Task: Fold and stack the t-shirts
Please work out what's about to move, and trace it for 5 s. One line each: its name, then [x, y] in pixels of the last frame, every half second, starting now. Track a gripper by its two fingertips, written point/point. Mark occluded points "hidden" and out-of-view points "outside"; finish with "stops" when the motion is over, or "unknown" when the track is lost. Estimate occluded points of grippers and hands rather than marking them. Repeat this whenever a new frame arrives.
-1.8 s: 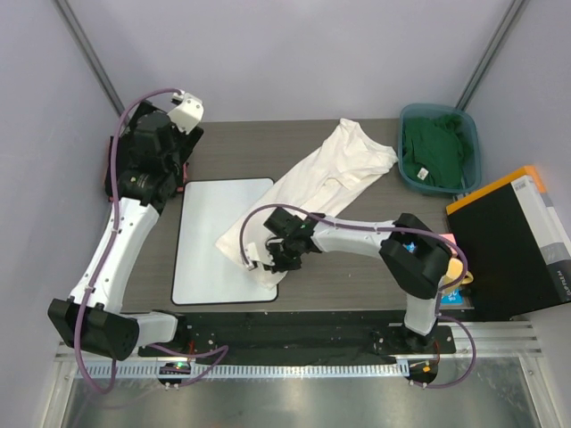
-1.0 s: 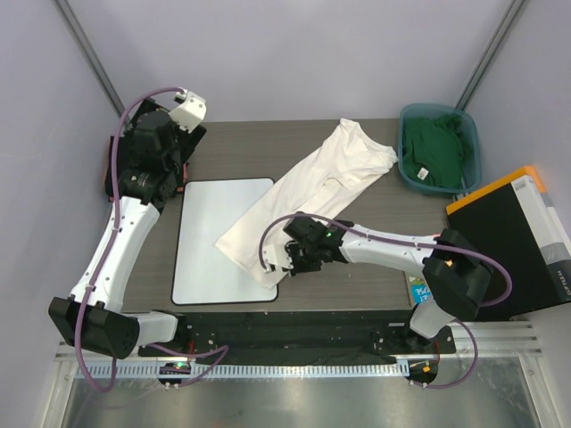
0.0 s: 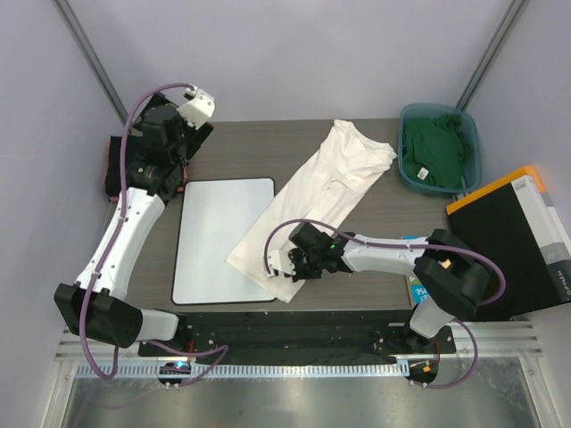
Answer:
white t-shirt: [315, 207] [316, 211] [316, 215] [317, 218] [314, 216] [309, 213] stops
robot's left gripper: [149, 113]/[183, 132] [167, 117]/[197, 140] [172, 138]/[202, 161] [179, 147]/[206, 170] [185, 137]/[210, 161] [185, 134]/[209, 158] [185, 144]/[209, 165] [229, 184]/[244, 212] [269, 250]/[255, 277] [266, 277]/[246, 304] [269, 257]/[251, 282]
robot's right gripper: [299, 274]/[299, 274] [326, 280]/[325, 271] [317, 187]/[317, 187] [336, 134]/[336, 134] [333, 149]/[333, 149] [311, 141]/[311, 141] [298, 144]/[307, 133] [332, 185]/[335, 163] [350, 287]/[336, 269] [334, 294]/[319, 278] [332, 294]/[318, 276]

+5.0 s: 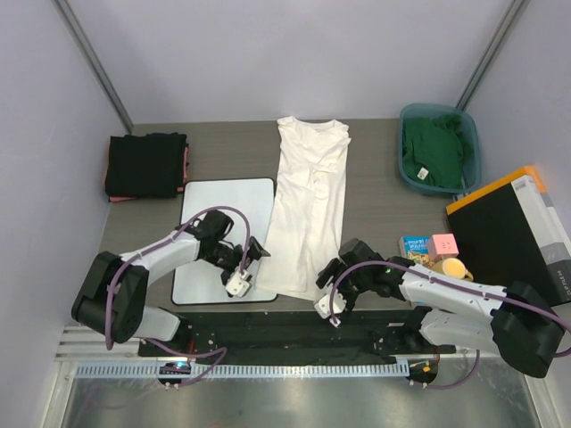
white t-shirt: [305, 212] [305, 212] [305, 212] [303, 218] [297, 232] [299, 222] [298, 216] [299, 212] [299, 207] stops
robot's left gripper: [269, 257]/[251, 282] [272, 266]/[256, 285] [268, 280]/[262, 286] [260, 293]/[260, 293] [250, 314]/[250, 314] [272, 273]/[272, 273] [274, 241]/[274, 242] [269, 225]/[269, 225] [273, 213]/[273, 214] [271, 184]/[265, 207] [272, 217]/[264, 238]
robot's right gripper: [332, 294]/[318, 276] [332, 296]/[319, 279] [331, 298]/[326, 292] [319, 288]/[319, 288] [327, 302]/[327, 302] [330, 279]/[330, 279] [325, 250]/[325, 250] [322, 227]/[322, 227] [319, 210]/[319, 210] [324, 215]/[323, 189] [325, 250]/[319, 224]

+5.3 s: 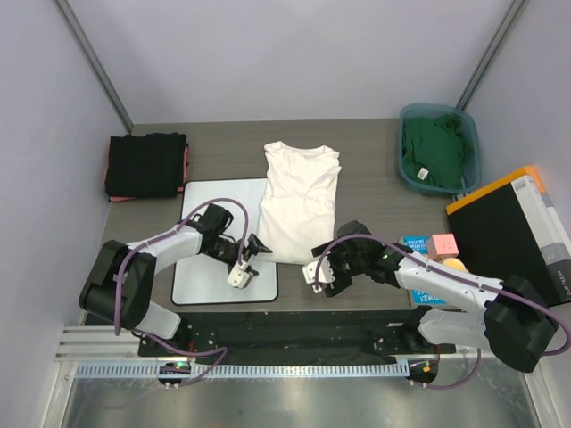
white t-shirt: [299, 205] [299, 205] [299, 205] [292, 224] [290, 241] [292, 242] [292, 238] [291, 233] stops
robot's left gripper: [271, 254]/[259, 274] [272, 245]/[261, 264] [265, 255]/[263, 258] [257, 275]/[257, 275] [253, 286]/[252, 286] [260, 266]/[260, 266] [261, 232]/[261, 233] [267, 210]/[267, 210] [270, 184]/[262, 211] [265, 171]/[262, 202] [269, 226]/[266, 235]
robot's right gripper: [326, 279]/[318, 254] [322, 277]/[316, 253] [316, 264]/[316, 264] [317, 273]/[317, 273] [325, 286]/[325, 286] [327, 256]/[327, 256] [324, 224]/[324, 224] [324, 208]/[324, 208] [324, 203]/[321, 185] [323, 202]/[333, 182] [333, 225]/[350, 223]

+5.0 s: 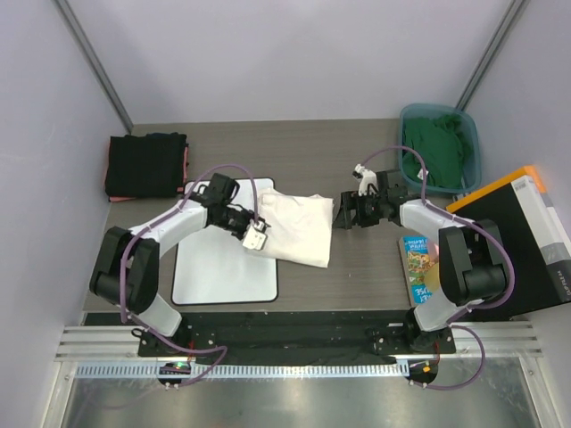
white t-shirt: [291, 228] [291, 228] [291, 228] [291, 228] [291, 228] [291, 228] [291, 228] [291, 229] [291, 228] [277, 209] [243, 194]
robot's left gripper: [270, 228]/[266, 236] [264, 222]/[264, 222] [257, 194]/[265, 210] [251, 214]/[268, 211] [263, 219]/[280, 213] [265, 219]/[281, 213] [267, 219]/[283, 213] [270, 220]/[283, 214] [279, 226]/[279, 226] [267, 189]/[267, 189] [229, 181]/[229, 181]
robot's right gripper: [333, 227]/[350, 223] [327, 214]/[338, 209] [316, 231]/[320, 212] [317, 228]/[319, 207] [316, 227]/[318, 206] [340, 248]/[340, 241] [339, 248]/[339, 248] [327, 237]/[327, 237] [326, 236]/[326, 236] [328, 221]/[327, 220] [333, 208]/[332, 195]

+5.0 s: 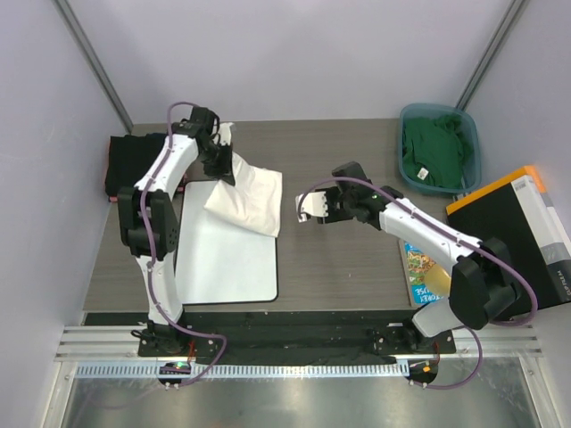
white t-shirt: [247, 197] [202, 168] [181, 159] [178, 154] [177, 138] [178, 140] [172, 145] [163, 147] [155, 145] [150, 148] [145, 154]
robot's left gripper: [233, 183]/[234, 183] [194, 153]/[195, 153] [167, 143]/[168, 144] [160, 135]/[161, 135] [164, 112]/[165, 112] [161, 117]/[161, 118] [159, 122]/[160, 122] [155, 125]/[156, 126] [144, 125]/[145, 125] [134, 136]/[135, 137] [108, 128]/[126, 145]

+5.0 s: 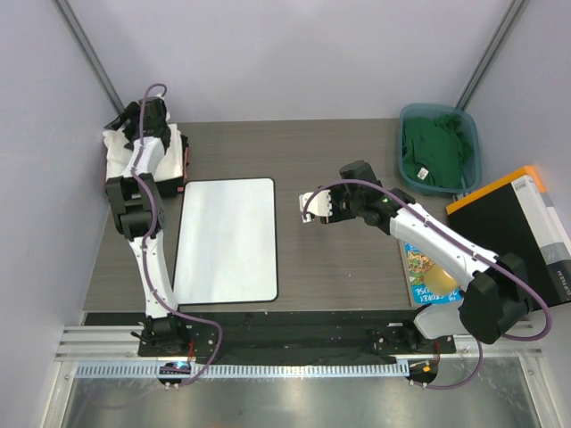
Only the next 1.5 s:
robot's left gripper: [108, 128]/[126, 145] [109, 129]/[127, 145] [131, 137]/[158, 150] [150, 145]/[187, 146]
robot's right gripper: [334, 207]/[333, 193] [334, 208]/[333, 192] [335, 209]/[333, 191] [340, 222]/[341, 190]

